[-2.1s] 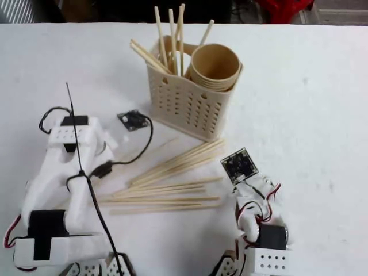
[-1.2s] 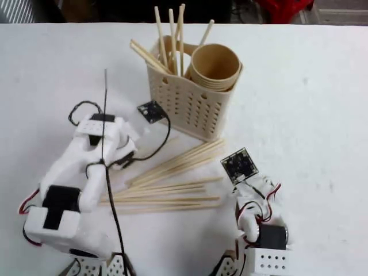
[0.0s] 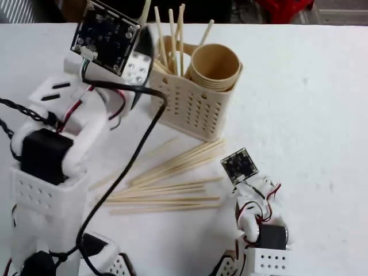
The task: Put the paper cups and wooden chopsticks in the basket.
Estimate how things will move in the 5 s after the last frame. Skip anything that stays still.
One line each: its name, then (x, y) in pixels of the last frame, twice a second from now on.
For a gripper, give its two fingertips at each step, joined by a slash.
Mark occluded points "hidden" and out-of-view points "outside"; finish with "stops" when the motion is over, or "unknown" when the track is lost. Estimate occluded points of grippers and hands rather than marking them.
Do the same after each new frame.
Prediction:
wooden chopstick: (138, 43) (163, 37) (185, 43) (195, 59) stops
wooden chopstick: (134, 163) (134, 163) (134, 163) (134, 163) (133, 162) (132, 162) (131, 161) (114, 154) (100, 129) (138, 53) (160, 29)
left gripper: (140, 25)/(146, 26) (163, 19)/(169, 21) (165, 15)/(176, 18) (140, 62)/(157, 69) (128, 137)/(141, 147) (129, 145)/(138, 153) (131, 154)/(136, 159) (116, 147)/(120, 150) (103, 117)/(107, 120) (138, 37)/(143, 39) (148, 27)/(156, 31)

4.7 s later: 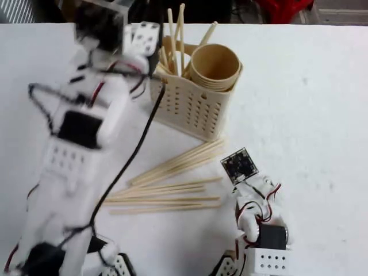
stack of paper cups: (215, 67) (215, 67) (215, 67) (215, 67) (215, 67) (215, 67) (211, 76) stops
wooden chopstick: (195, 59) (196, 59) (196, 60) (197, 60) (197, 60) (197, 60) (194, 66) stops
wooden chopstick: (153, 23) (165, 33) (178, 43) (185, 49) (185, 49) (185, 49) (181, 55) stops
wooden chopstick: (173, 161) (173, 161) (173, 161) (173, 161) (173, 161) (173, 161) (168, 163) (140, 166) (121, 160) (121, 158) (121, 155)
wooden chopstick: (176, 162) (176, 162) (176, 162) (176, 162) (176, 162) (176, 162) (170, 164) (141, 167) (121, 162) (119, 160) (117, 158)
wooden chopstick: (178, 164) (178, 164) (178, 164) (178, 164) (178, 164) (178, 164) (172, 166) (143, 169) (124, 163) stops
wooden chopstick: (177, 168) (177, 168) (177, 168) (177, 168) (177, 168) (177, 168) (173, 169) (145, 171) (126, 164) stops
left gripper: (152, 5)/(158, 6) (146, 42)/(155, 47) (140, 79)/(153, 88) (141, 115)/(156, 127) (154, 149)/(166, 161) (164, 159)/(174, 174) (160, 163)/(164, 175) (133, 167)/(136, 175) (118, 161)/(122, 168) (117, 159)/(123, 166) (115, 156)/(124, 165)

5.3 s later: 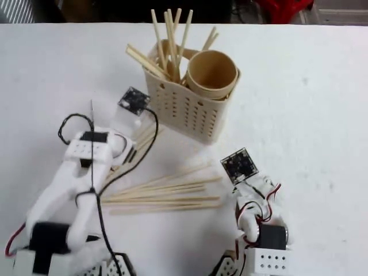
wooden chopstick: (121, 154) (120, 154) (119, 153) (117, 153) (114, 148) (108, 114) (121, 43) (155, 29) (180, 51) (189, 63) (189, 63)
left gripper: (114, 155)/(125, 164) (114, 152)/(123, 161) (113, 150)/(122, 158) (115, 149)/(121, 155) (115, 144)/(119, 147) (109, 106)/(113, 109) (119, 32)/(125, 33) (152, 14)/(158, 16) (139, 8)/(155, 11) (92, 57)/(111, 63) (78, 106)/(95, 113)

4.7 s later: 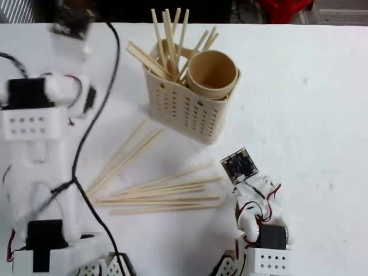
wooden chopstick: (116, 158) (116, 158) (116, 158) (116, 139) (117, 108) (140, 57) (173, 30) (168, 31) (158, 57) (158, 60) (158, 62)
left gripper: (68, 92)/(87, 98) (85, 115)/(101, 123) (103, 139)/(115, 148) (111, 131)/(121, 138) (114, 102)/(121, 105) (137, 46)/(144, 47) (172, 11)/(178, 12) (168, 6)/(174, 8) (153, 7)/(172, 12) (127, 95)/(144, 103) (118, 147)/(131, 156)

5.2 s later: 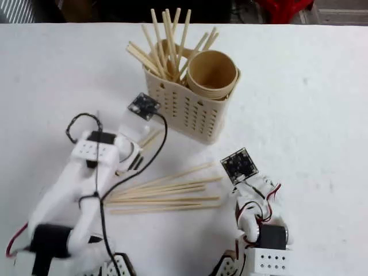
wooden chopstick: (121, 165) (119, 163) (116, 160) (103, 147) (94, 122) (122, 65) (149, 48) (139, 80) (120, 140) (112, 165) (115, 167)
wooden chopstick: (125, 164) (122, 163) (118, 161) (105, 147) (97, 122) (124, 65) (152, 49) (142, 81) (123, 141) (115, 166) (118, 168)
left gripper: (118, 158)/(130, 167) (117, 156)/(126, 164) (117, 154)/(124, 160) (105, 137)/(111, 142) (96, 113)/(102, 116) (120, 59)/(128, 61) (148, 40)/(156, 43) (137, 78)/(144, 83) (120, 137)/(126, 141) (113, 161)/(119, 166) (112, 162)/(122, 169)

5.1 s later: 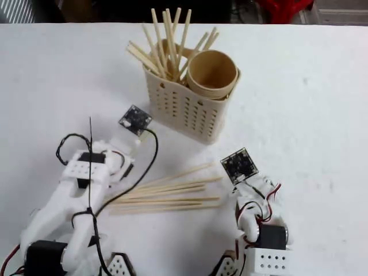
wooden chopstick: (116, 168) (117, 166) (117, 166) (116, 165) (107, 157) (111, 128) (128, 89) (146, 54) (171, 37) (178, 37) (174, 47)
left gripper: (112, 162)/(123, 170) (108, 159)/(118, 167) (111, 159)/(120, 167) (114, 160)/(120, 165) (109, 149)/(113, 152) (114, 118)/(118, 121) (129, 79)/(134, 82) (147, 43)/(152, 45) (172, 21)/(178, 23) (165, 35)/(173, 39) (136, 75)/(149, 82)

